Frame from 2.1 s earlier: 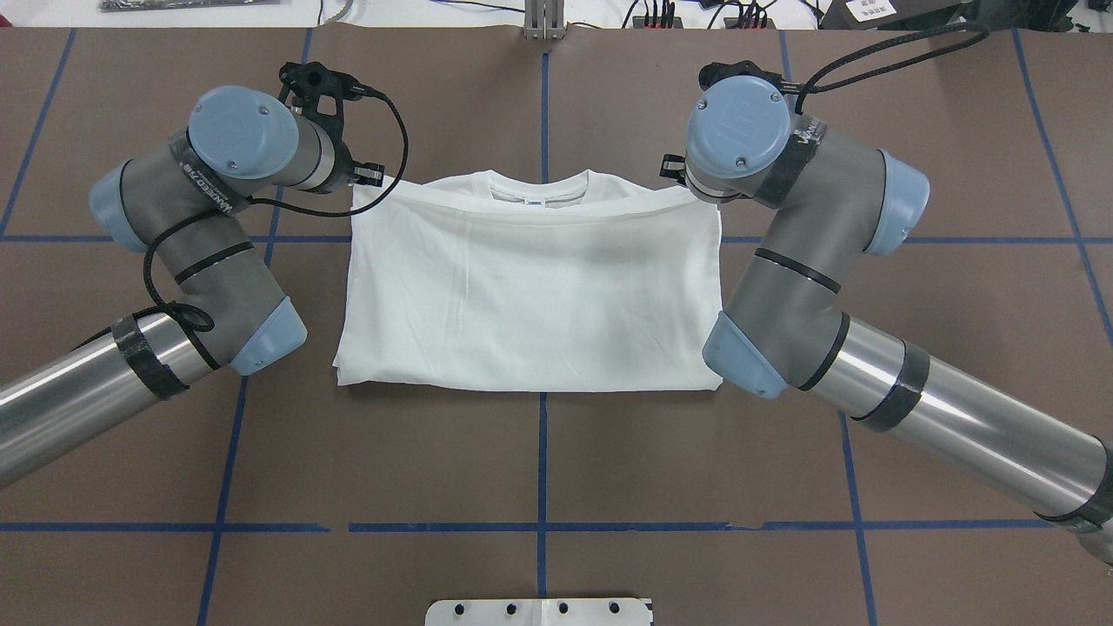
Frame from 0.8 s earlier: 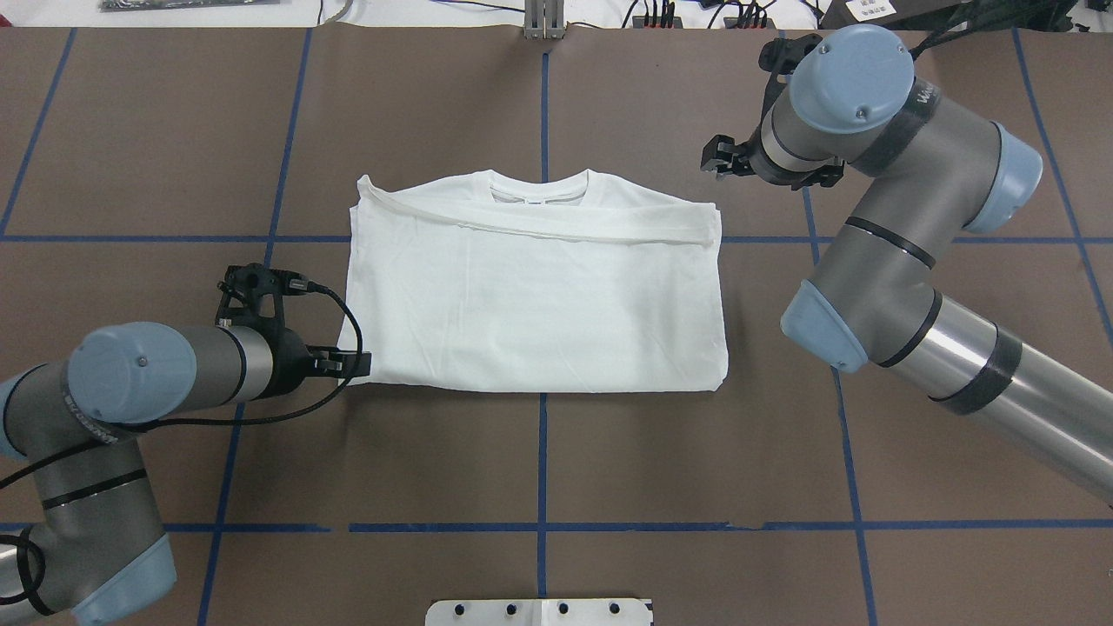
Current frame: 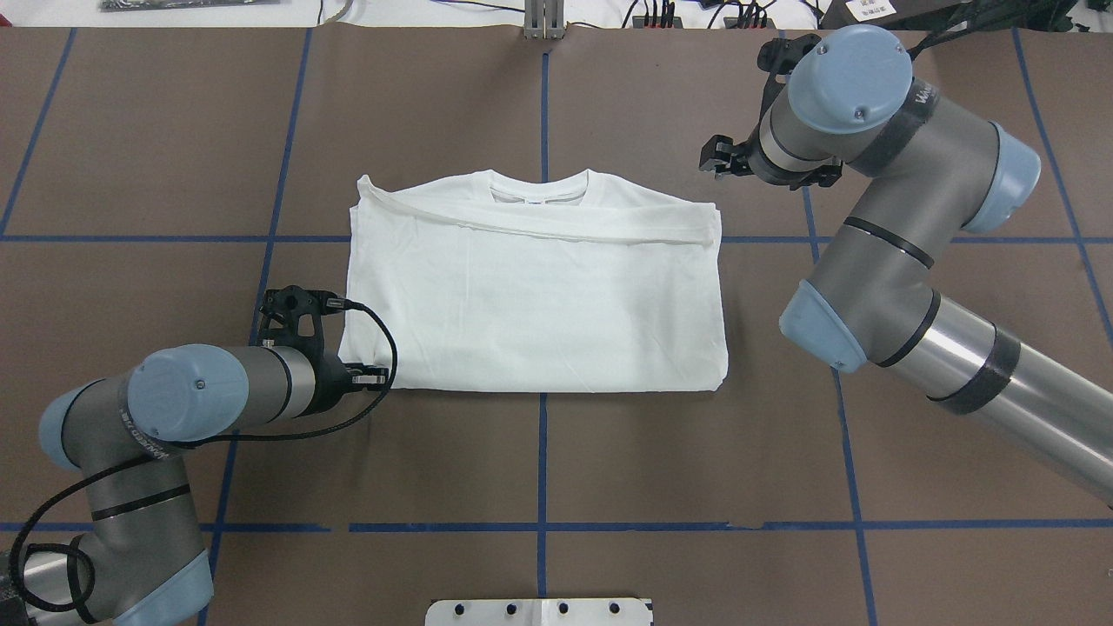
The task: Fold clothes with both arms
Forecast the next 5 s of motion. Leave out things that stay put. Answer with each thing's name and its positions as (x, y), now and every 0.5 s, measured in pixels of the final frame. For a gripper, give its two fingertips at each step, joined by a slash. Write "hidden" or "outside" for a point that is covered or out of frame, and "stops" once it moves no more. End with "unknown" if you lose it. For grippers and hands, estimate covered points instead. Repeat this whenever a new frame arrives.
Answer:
white T-shirt: (536, 287) (514, 283) (434, 278) (406, 242) (407, 217) (407, 217) (407, 217) (407, 217) (407, 217) (407, 217) (433, 241)
robot's left gripper: (363, 372)/(387, 373) (345, 347)/(346, 347) (242, 242)/(243, 242) (259, 128)/(261, 129) (292, 82)/(305, 86) (255, 87)/(306, 106) (242, 91)/(300, 112) (233, 98)/(291, 119) stops
robot's right gripper: (720, 173)/(789, 182) (720, 174)/(788, 182) (712, 177)/(780, 186) (671, 202)/(739, 215) (629, 225)/(695, 245) (553, 235)/(610, 270) (497, 257)/(546, 295) (484, 271)/(524, 300) (493, 288)/(531, 311) (500, 294)/(522, 306) (515, 297)/(518, 298)

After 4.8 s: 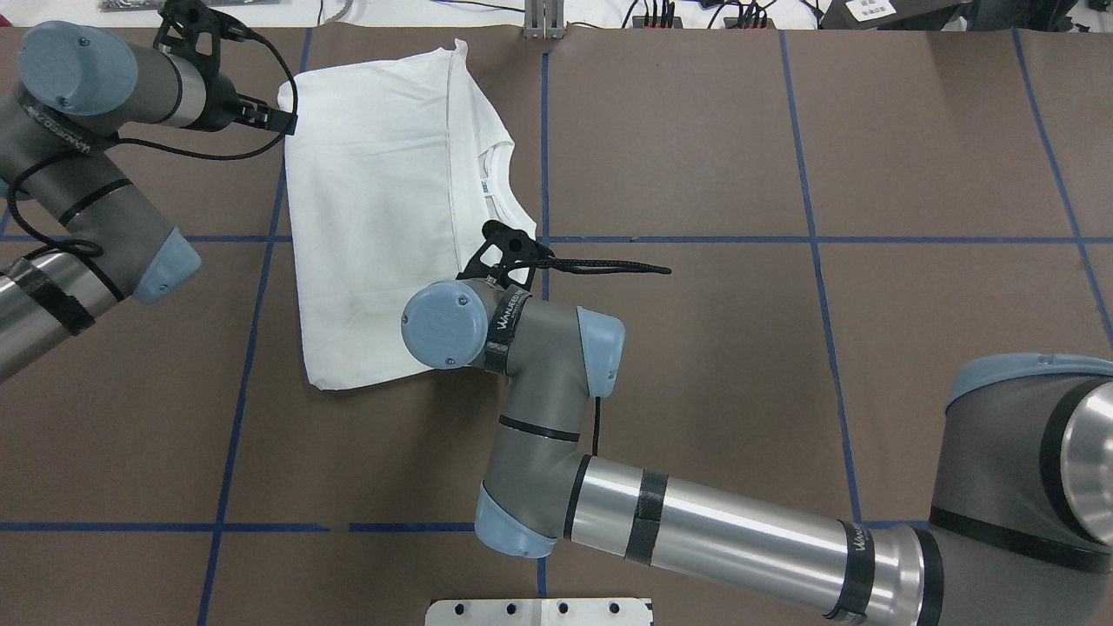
white T-shirt: (407, 217) (460, 265) (512, 312) (522, 323) stops
robot's right gripper: (510, 299)/(512, 300) (549, 306)/(552, 307) (624, 377)/(627, 378) (624, 387)/(649, 396) (585, 325)/(651, 343) (559, 289)/(621, 303) (560, 294)/(618, 306) (562, 302)/(620, 310) (573, 310)/(630, 315) (591, 316)/(648, 316) (642, 324)/(701, 318)

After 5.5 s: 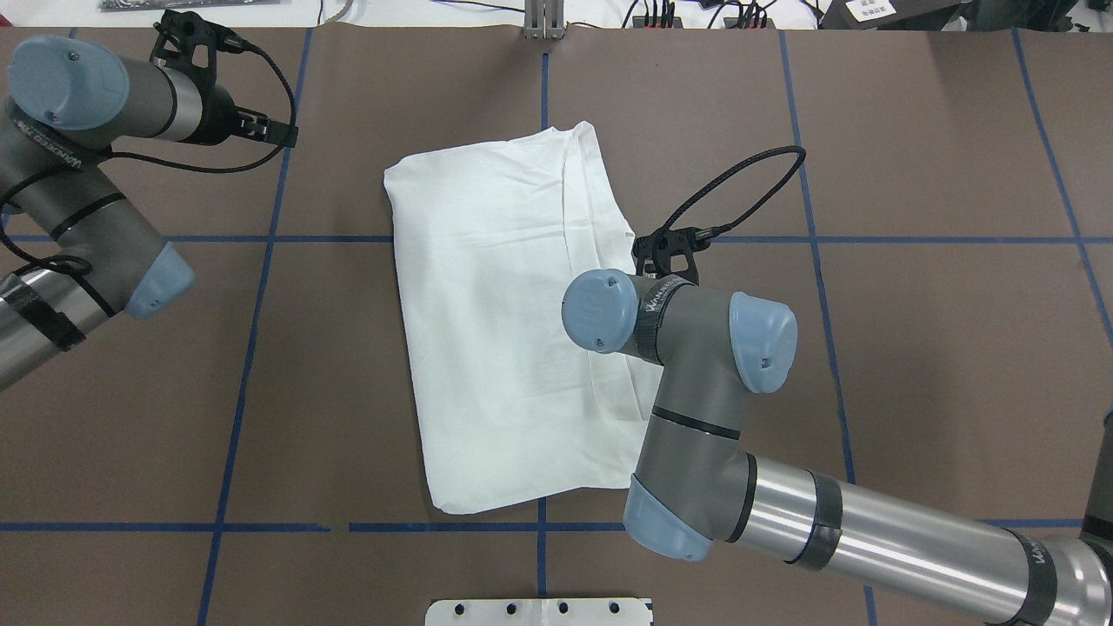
robot's right gripper: (693, 327)/(755, 320) (605, 311)/(672, 310) (584, 362)/(635, 355) (606, 426)/(624, 419) (614, 439)/(624, 434) (613, 419)/(631, 409) (605, 422)/(635, 405) (608, 425)/(620, 418) (626, 414)/(626, 414) (686, 420)/(686, 420) (672, 408)/(700, 406)

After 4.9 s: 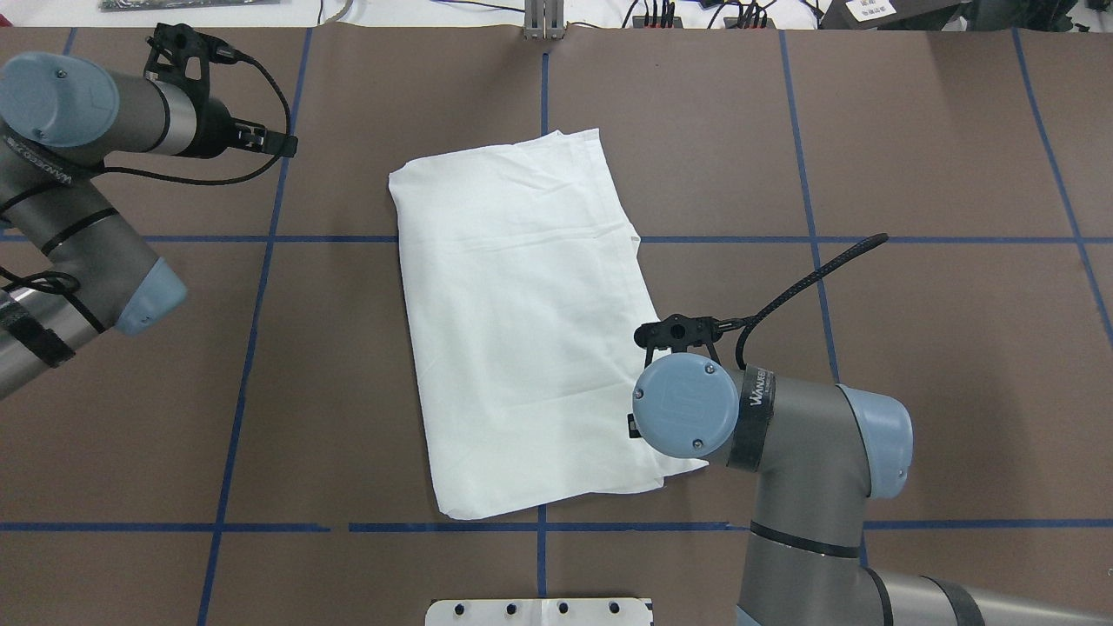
robot's left gripper: (237, 130)/(295, 147) (255, 151)/(311, 168) (339, 295)/(395, 300) (391, 427)/(454, 422) (409, 488)/(473, 484) (421, 502)/(471, 499) (439, 501)/(469, 499) (455, 487)/(457, 487) (442, 447)/(444, 447) stops
robot's right gripper: (681, 423)/(699, 422) (660, 311)/(731, 313) (746, 305)/(811, 307) (767, 307)/(830, 310) (767, 307)/(831, 309) (766, 307)/(830, 309) (766, 307)/(830, 309) (767, 301)/(831, 310) (719, 329)/(778, 360) (632, 412)/(680, 454) (618, 447)/(661, 494)

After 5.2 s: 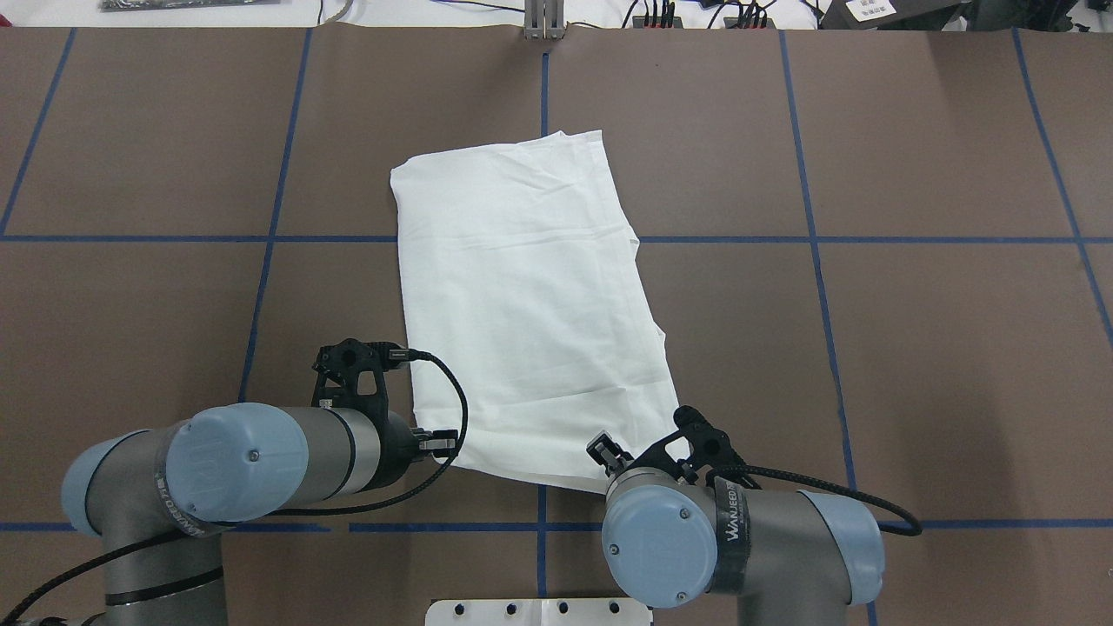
white T-shirt: (532, 317) (532, 317) (532, 317) (532, 317) (534, 320) (540, 330) (546, 341) (548, 338) (543, 308) (545, 292) (546, 279)
robot's left gripper: (439, 441)/(441, 441) (439, 441)/(441, 441) (440, 441)/(441, 441) (440, 441)/(442, 441) (441, 441)/(443, 440) (435, 439)/(437, 439) (411, 460)/(413, 461) (430, 399)/(432, 399) (420, 270)/(422, 270) (427, 224)/(429, 224) (406, 213)/(435, 215)
robot's right gripper: (615, 453)/(658, 501) (610, 452)/(651, 501) (611, 447)/(649, 492) (609, 443)/(638, 480) (619, 440)/(625, 447) (643, 420)/(647, 424) (667, 469)/(671, 473) (660, 405)/(664, 409) (633, 279)/(638, 283) (611, 218)/(615, 221) (595, 193)/(615, 206)

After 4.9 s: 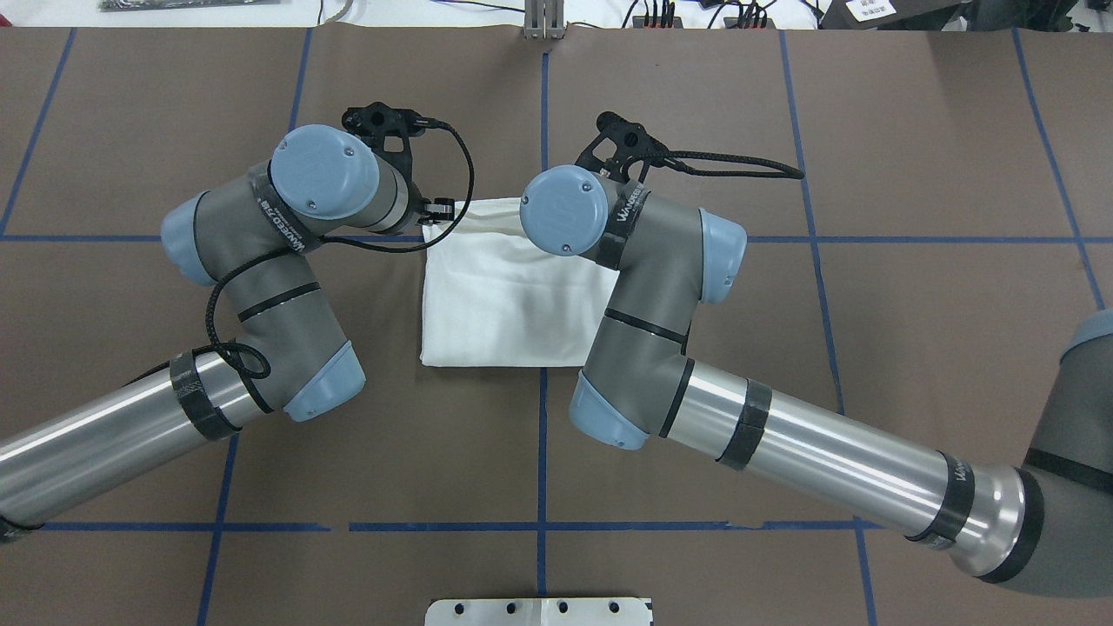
robot's left gripper: (414, 217)/(426, 218) (379, 197)/(440, 208) (304, 185)/(367, 204) (24, 148)/(83, 187) outside outside outside outside outside stops
robot's right gripper: (604, 200)/(615, 207) (564, 198)/(616, 228) (642, 182)/(704, 197) (910, 146)/(980, 138) outside outside outside outside outside outside outside

